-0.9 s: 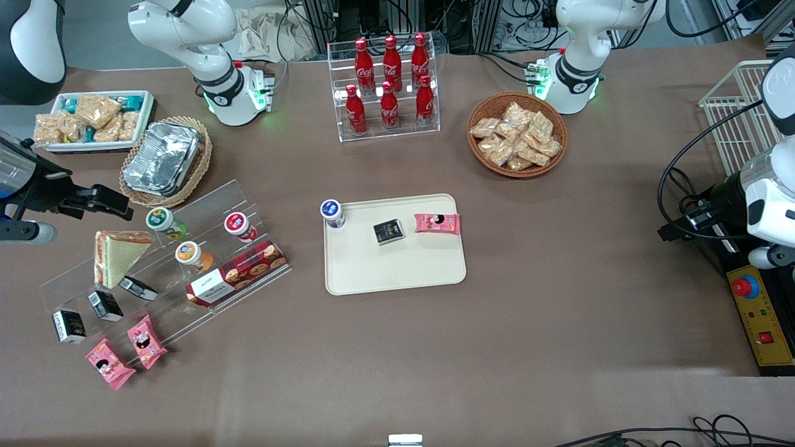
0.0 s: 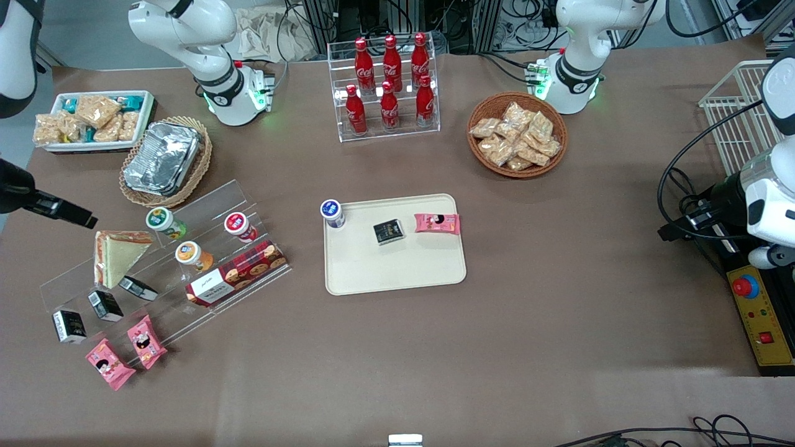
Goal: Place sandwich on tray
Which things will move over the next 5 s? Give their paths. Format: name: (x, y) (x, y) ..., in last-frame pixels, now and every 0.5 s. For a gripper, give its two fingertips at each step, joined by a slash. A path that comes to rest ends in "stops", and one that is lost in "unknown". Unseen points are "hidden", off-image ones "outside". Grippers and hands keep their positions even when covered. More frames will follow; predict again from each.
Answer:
triangular sandwich: (118, 255) (118, 255) (118, 255) (118, 255) (118, 255) (118, 255) (118, 255) (118, 254) (118, 251) (101, 236) (109, 226)
gripper: (53, 210)/(94, 224) (55, 211)/(81, 241) (61, 229)/(86, 257) (71, 227)/(98, 249) (85, 227)/(115, 244) (92, 232)/(120, 246) (102, 239)/(129, 253) (108, 239)/(130, 251) (119, 237)/(130, 243) (94, 222)/(101, 225) (95, 207)/(102, 211)

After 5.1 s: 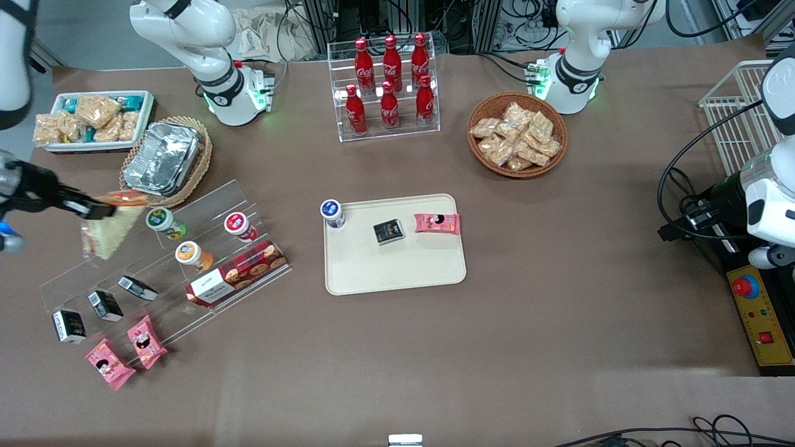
triangular sandwich: (111, 223) (212, 231) (290, 244) (329, 249) (357, 260) (372, 268) (383, 268) stops
gripper: (113, 208)/(120, 212) (213, 217)/(218, 223) (295, 239)/(299, 246) (337, 242)/(340, 249) (367, 254)/(369, 261) (382, 264)/(384, 271) (393, 263)/(395, 270) (390, 261)/(394, 284) (365, 252)/(376, 284) (285, 235)/(310, 265) (188, 236)/(230, 247)

